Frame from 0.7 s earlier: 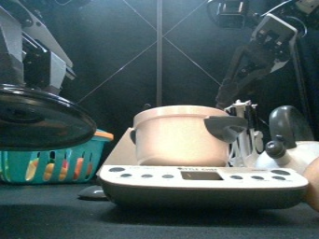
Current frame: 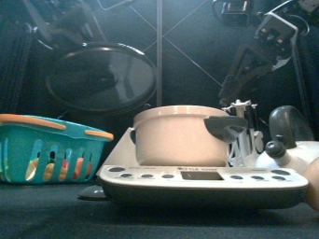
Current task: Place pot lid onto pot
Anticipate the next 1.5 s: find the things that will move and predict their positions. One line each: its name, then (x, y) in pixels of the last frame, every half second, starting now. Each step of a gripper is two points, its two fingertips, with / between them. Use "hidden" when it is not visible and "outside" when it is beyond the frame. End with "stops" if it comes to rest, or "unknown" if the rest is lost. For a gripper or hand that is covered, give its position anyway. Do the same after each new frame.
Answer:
dark transparent pot lid: (102, 78) (150, 81) (177, 102) (181, 109)
left gripper: (93, 72)/(108, 68) (142, 73)/(155, 69) (171, 95)/(184, 92) (178, 100)/(190, 98)
right gripper: (220, 105)/(225, 107) (230, 110)/(235, 112) (234, 114)/(239, 116) (235, 115)/(240, 117)

